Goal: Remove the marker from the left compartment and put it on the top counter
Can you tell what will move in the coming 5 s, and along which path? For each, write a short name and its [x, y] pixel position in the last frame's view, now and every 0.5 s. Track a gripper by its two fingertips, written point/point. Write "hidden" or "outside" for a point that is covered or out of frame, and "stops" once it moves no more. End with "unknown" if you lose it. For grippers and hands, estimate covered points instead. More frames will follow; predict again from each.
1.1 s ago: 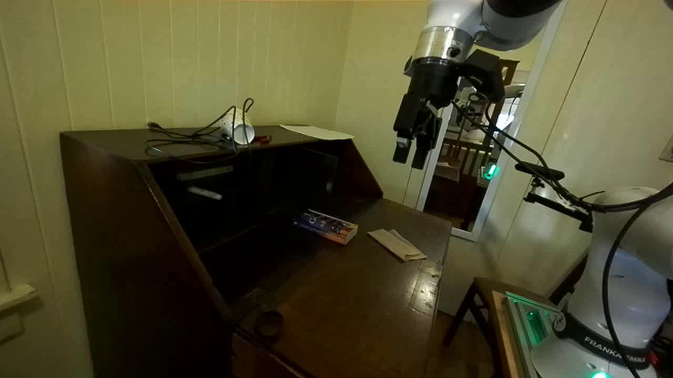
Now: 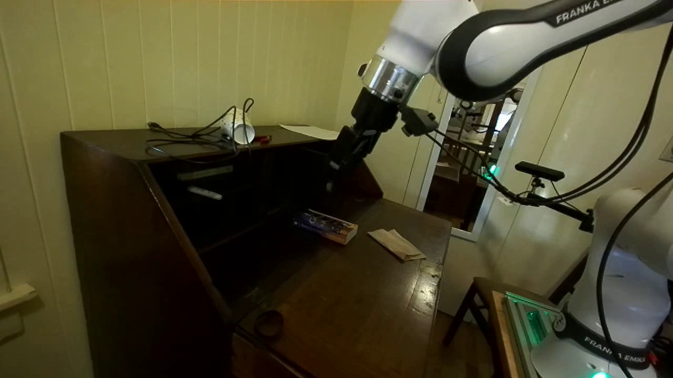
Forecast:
gripper: [349, 169]/[330, 177] [335, 171]/[315, 182] [320, 182]/[300, 192] [290, 190]/[270, 201] [287, 189]/[265, 200] [271, 186]/[247, 193] [249, 183]/[225, 190] [245, 183]/[222, 191] [244, 185]/[221, 195] [230, 189]/[204, 199] [229, 191]/[201, 199]

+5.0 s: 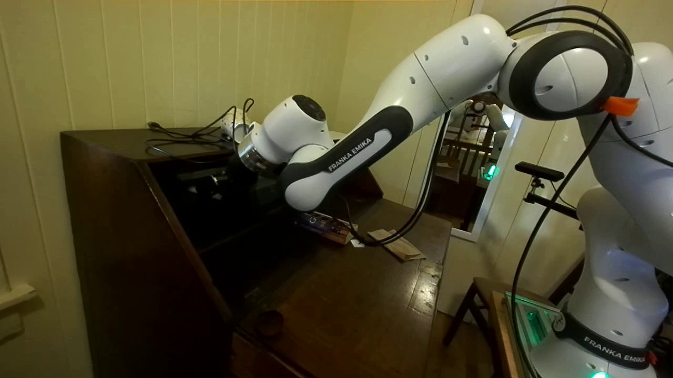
white marker with black cap: [200, 192] [200, 192] [213, 191] [226, 191] [240, 190] [232, 162] [224, 134] [210, 119] [182, 129] [160, 139] [158, 139]
gripper: [229, 191]/[201, 199] [216, 192]/[196, 198] [210, 192]/[203, 194] [221, 191]/[213, 193] [250, 190]/[243, 192] [293, 151]/[287, 151] [274, 119]/[267, 116] [221, 117]/[213, 114] [198, 131]/[189, 130] [175, 140]/[166, 140] [190, 113]/[164, 112]

